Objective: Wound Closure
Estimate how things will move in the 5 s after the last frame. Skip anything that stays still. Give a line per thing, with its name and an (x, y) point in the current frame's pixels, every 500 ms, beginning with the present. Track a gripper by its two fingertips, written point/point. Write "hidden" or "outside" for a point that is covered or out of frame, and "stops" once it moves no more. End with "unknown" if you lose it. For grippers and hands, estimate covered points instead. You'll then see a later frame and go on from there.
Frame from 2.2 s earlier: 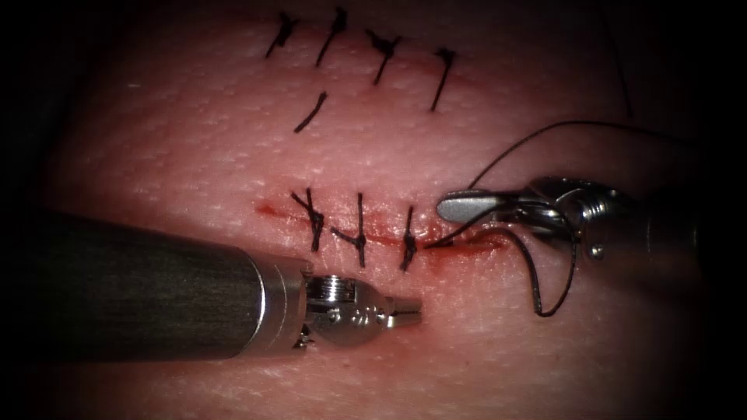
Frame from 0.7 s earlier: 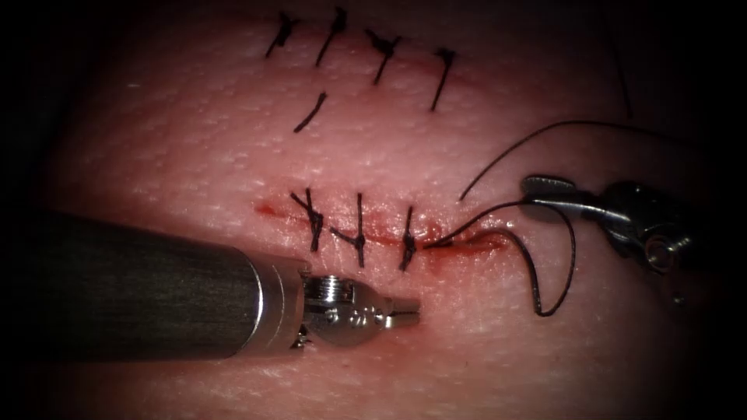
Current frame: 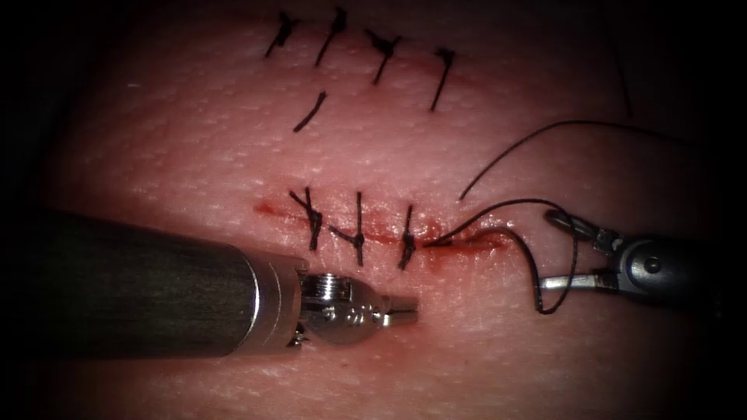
curved suture needle: (514, 254) (514, 254) (514, 254) (514, 254) (505, 251) (501, 234) (496, 217) (491, 204) (479, 193) (473, 178) (469, 170)
black suture thread: (547, 194) (547, 194) (547, 194) (547, 194) (540, 191) (537, 181) (535, 170) (532, 160) (517, 156) (509, 147) (503, 141)
left gripper: (417, 302)/(417, 316) (415, 301)/(415, 316) (414, 301)/(414, 316) (414, 302)/(414, 316) (414, 302)/(414, 316) (421, 304)/(421, 318) (427, 306)/(427, 320) (432, 308)/(432, 323) (439, 313)/(439, 328) stops
right gripper: (546, 215)/(537, 285) (552, 197)/(529, 268) (540, 191)/(515, 264) (517, 192)/(497, 268) (498, 190)/(477, 266) (493, 183)/(478, 240) (487, 175)/(478, 213) (479, 173)/(475, 196) (460, 157)/(458, 181) (455, 128)/(453, 152) (451, 112)/(447, 134)

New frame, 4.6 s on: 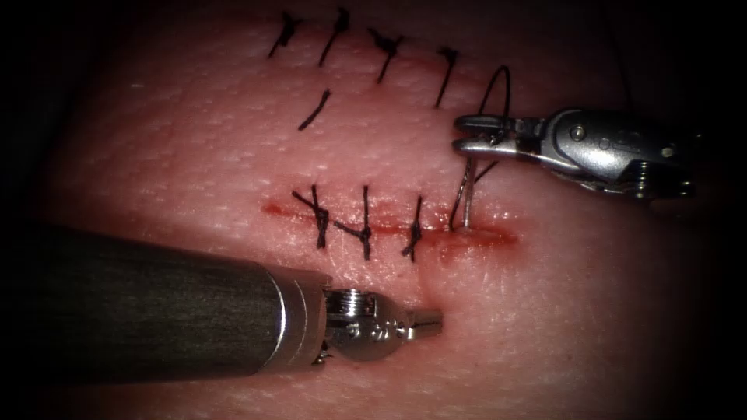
curved suture needle: (473, 175) (468, 169) (464, 163) (466, 162) (470, 170) (469, 187) (462, 231) (457, 243) (454, 246) stops
black suture thread: (508, 145) (502, 140) (497, 136) (497, 136) (498, 142) (500, 149) (496, 177) (492, 180) (489, 176) stops
left gripper: (441, 314)/(441, 329) (440, 313)/(440, 328) (439, 312)/(439, 327) (439, 314)/(439, 329) (438, 319)/(438, 333) (437, 322)/(437, 336) (431, 331)/(431, 344) (428, 328)/(428, 341) (425, 320)/(425, 335) (423, 313)/(423, 328) (423, 313)/(423, 328)
right gripper: (455, 123)/(453, 146) (449, 110)/(446, 132) (445, 98)/(440, 119) (447, 97)/(442, 115) (448, 114)/(444, 122) (449, 132)/(446, 137) (438, 186)/(436, 190) (436, 187)/(433, 197) (438, 173)/(434, 189) (439, 159)/(434, 182) (433, 166)/(429, 179)

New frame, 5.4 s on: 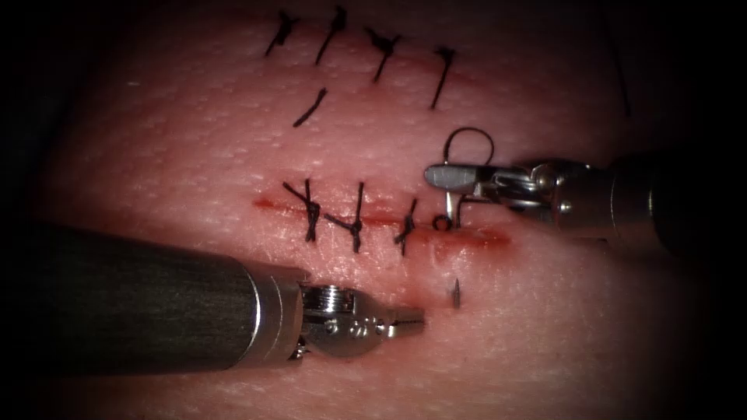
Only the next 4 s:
curved suture needle: (452, 241) (456, 276) (460, 279) (455, 261) (459, 256) (463, 258) (467, 253) (472, 237) (458, 227)
black suture thread: (490, 174) (491, 199) (493, 203) (493, 182) (496, 191) (497, 195) (505, 199) (522, 208) (525, 210)
left gripper: (424, 314)/(424, 329) (421, 320)/(423, 335) (423, 318)/(424, 334) (420, 307)/(420, 322) (431, 286)/(430, 318) (462, 278)/(460, 341) (484, 276)/(483, 341) (484, 276)/(488, 297) (480, 276)/(484, 297)
right gripper: (428, 171)/(425, 176) (434, 217)/(431, 222) (437, 224)/(433, 229) (476, 163)/(461, 184) (523, 192)/(513, 222) (536, 204)/(528, 235) (541, 211)/(535, 242) (547, 218)/(543, 252) (529, 242)/(527, 281)

